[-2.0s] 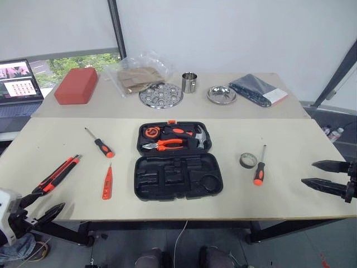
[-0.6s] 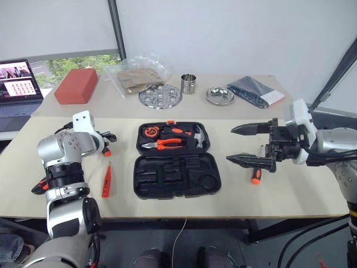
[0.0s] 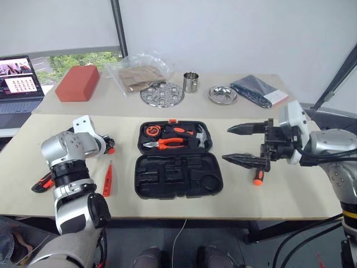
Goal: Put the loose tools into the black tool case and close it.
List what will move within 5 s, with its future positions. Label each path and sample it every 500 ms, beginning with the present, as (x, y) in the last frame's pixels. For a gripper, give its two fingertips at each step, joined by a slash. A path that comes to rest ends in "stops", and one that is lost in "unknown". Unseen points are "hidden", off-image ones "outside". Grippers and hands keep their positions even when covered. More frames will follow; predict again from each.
black tool case: (177, 161) (177, 161) (177, 161) (178, 156) (178, 156) (177, 157) (175, 157) (175, 157) (166, 159) (170, 157) (169, 157)
black and orange screwdriver: (102, 140) (112, 116) (170, 160) (172, 156) (173, 157) (174, 158) (170, 158) (170, 158) (160, 160) (165, 158) (164, 159)
black and orange screwdriver: (261, 167) (261, 167) (259, 165) (263, 166) (263, 166) (262, 166) (259, 165) (257, 164) (201, 136) (177, 163) (176, 164)
orange voltage tester pen: (107, 180) (107, 180) (107, 180) (109, 178) (110, 178) (110, 178) (108, 179) (107, 180) (98, 186) (102, 183) (100, 184)
orange and black utility knife: (56, 174) (56, 174) (54, 173) (57, 170) (58, 170) (59, 170) (56, 172) (55, 173) hidden (51, 177) (49, 178)
black tape roll: (248, 160) (248, 160) (248, 160) (251, 160) (251, 160) (250, 160) (247, 159) (246, 159) (238, 158) hidden hidden
left gripper: (104, 146)/(110, 144) (109, 122)/(113, 126) (153, 157)/(152, 164) (160, 155)/(158, 164) (168, 150)/(165, 154) (170, 148)/(168, 158) (170, 136)/(169, 159) (172, 139)/(171, 162) (151, 156)/(146, 179) (136, 150)/(136, 175) (135, 148)/(135, 171)
right gripper: (227, 131)/(222, 157) (233, 138)/(226, 164) (239, 153)/(230, 177) (240, 149)/(229, 171) (241, 148)/(231, 170) (258, 157)/(242, 171) (286, 172)/(263, 174) (261, 171)/(254, 174) (214, 140)/(211, 146) (191, 158)/(190, 167) (184, 154)/(183, 167)

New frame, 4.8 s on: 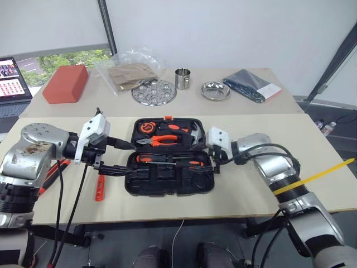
black and orange screwdriver: (164, 159) (164, 159) (165, 158) (165, 158) (165, 158) (168, 157) (169, 157) stops
orange voltage tester pen: (100, 184) (100, 184) (102, 182) (102, 182) (99, 181) (99, 169) (126, 168) (154, 167) (158, 166) stops
orange and black utility knife: (49, 178) (49, 178) (51, 176) (51, 176) (51, 176) (53, 173) (54, 172) stops
left gripper: (136, 148)/(136, 171) (134, 149)/(134, 171) (85, 183)/(99, 197) (69, 195)/(91, 201) (93, 180)/(106, 182) (100, 169)/(102, 172) (127, 165)/(125, 174) (154, 162)/(148, 176) (159, 162)/(156, 170) (163, 164)/(161, 167) (165, 161)/(164, 164)
right gripper: (191, 149)/(190, 170) (174, 161)/(173, 164) (179, 153)/(178, 170) (183, 149)/(180, 175) (189, 153)/(185, 180) (204, 165)/(202, 195) (211, 165)/(205, 193) (217, 165)/(208, 191) (217, 163)/(207, 189) (215, 164)/(206, 189) (214, 165)/(205, 189)

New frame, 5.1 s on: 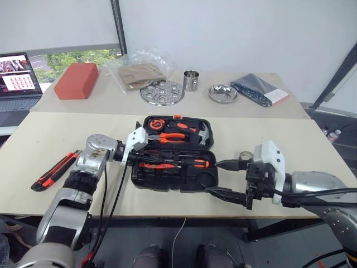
orange and black utility knife: (56, 170) (55, 172) (51, 175) (55, 172) (72, 163) (93, 153) (144, 170) (165, 180) stops
left gripper: (166, 160)/(164, 162) (163, 162)/(162, 164) (100, 175)/(113, 188) (40, 164)/(60, 179) (60, 154)/(73, 166) (97, 145)/(101, 155) (149, 163)/(149, 176) (172, 174)/(167, 195) (173, 169)/(171, 176) (172, 177)/(169, 180) (165, 156)/(163, 169)
right gripper: (214, 165)/(205, 189) (213, 162)/(202, 186) (197, 153)/(193, 179) (186, 155)/(186, 181) (193, 161)/(193, 188) (205, 167)/(204, 195) (211, 167)/(205, 193) (215, 167)/(207, 192) (217, 167)/(208, 190) (218, 168)/(210, 191) (252, 169)/(240, 189)

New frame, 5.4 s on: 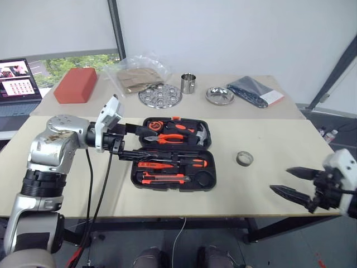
black tool case: (175, 155) (174, 155) (173, 156) (173, 156) (173, 155) (174, 158) (176, 170) (177, 174) (177, 174) (179, 169) (189, 142)
black and orange screwdriver: (171, 155) (170, 155) (168, 156) (169, 156) (169, 156) (169, 158) (171, 170) (172, 173) (172, 174) (174, 172) (182, 151)
black and orange screwdriver: (181, 162) (180, 163) (179, 163) (179, 163) (180, 163) (181, 165) (183, 178) (184, 181) (184, 181) (186, 178) (194, 157)
orange voltage tester pen: (157, 165) (156, 166) (155, 166) (155, 166) (156, 166) (156, 169) (157, 183) (158, 187) (158, 187) (160, 184) (171, 162)
orange and black utility knife: (164, 179) (163, 179) (163, 180) (163, 180) (163, 180) (164, 183) (166, 199) (168, 203) (168, 204) (170, 199) (181, 175)
black tape roll: (244, 159) (244, 157) (244, 155) (225, 162) (212, 174) (205, 183) (209, 198) (211, 202) (212, 202) (214, 197) (220, 173)
left gripper: (158, 133)/(156, 156) (159, 140)/(157, 163) (161, 145)/(160, 169) (150, 151)/(147, 167) (133, 156)/(133, 164) (131, 164)/(131, 165) (132, 178)/(131, 180) (136, 162)/(135, 165) (144, 146)/(143, 149) (146, 141)/(145, 144) (150, 120)/(149, 123)
right gripper: (286, 170)/(270, 186) (261, 160)/(250, 170) (240, 156)/(235, 159) (228, 157)/(224, 160) (223, 159)/(222, 161) (217, 162)/(217, 164) (222, 179)/(222, 182) (227, 163)/(221, 169) (218, 146)/(214, 151) (213, 141)/(213, 143) (228, 120)/(228, 123)

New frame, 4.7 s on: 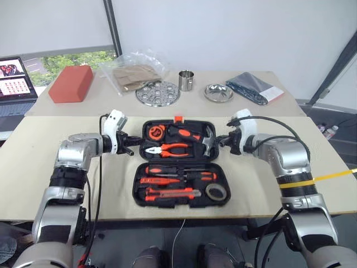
black tool case: (180, 165) (188, 150) (189, 163) (193, 166) (201, 173) stops
black and orange screwdriver: (175, 170) (182, 151) hidden hidden hidden hidden hidden hidden hidden hidden hidden
black and orange screwdriver: (187, 176) (194, 157) hidden hidden hidden hidden hidden hidden hidden hidden hidden
orange voltage tester pen: (161, 181) (171, 162) hidden hidden hidden hidden hidden hidden hidden hidden hidden
orange and black utility knife: (171, 194) (181, 175) hidden hidden hidden hidden hidden hidden hidden hidden hidden
black tape roll: (216, 192) (220, 173) hidden hidden hidden hidden hidden hidden hidden hidden hidden
left gripper: (144, 139)/(144, 142) (145, 133)/(146, 138) (144, 146)/(148, 153) (161, 134)/(160, 136) (164, 157)/(162, 159) (184, 162)/(183, 164) (193, 164)/(192, 166) (195, 165)/(194, 167) (195, 165)/(194, 167) stops
right gripper: (215, 138)/(216, 141) (233, 134)/(230, 139) (234, 165)/(228, 172) (217, 190)/(215, 193) (231, 186)/(231, 188) (229, 196)/(229, 198) (230, 189)/(230, 191) (231, 190)/(231, 192) (229, 196)/(229, 198) (229, 202)/(229, 204) (224, 188)/(224, 191)

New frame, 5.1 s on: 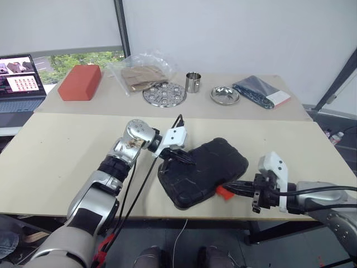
left gripper: (196, 162)/(195, 164) (196, 162)/(195, 164) (196, 161)/(195, 164) (195, 162)/(194, 164) (202, 167)/(200, 170) (203, 168)/(201, 171) (202, 165)/(199, 168) (202, 168)/(200, 171) stops
right gripper: (223, 185)/(223, 187) (222, 187)/(222, 189) (221, 188)/(221, 190) (224, 204)/(224, 205) (213, 194)/(212, 196) (213, 192)/(213, 194) (217, 185)/(213, 189) (224, 181)/(211, 191) (219, 185)/(210, 190) (222, 188)/(216, 192) (224, 191)/(222, 194)

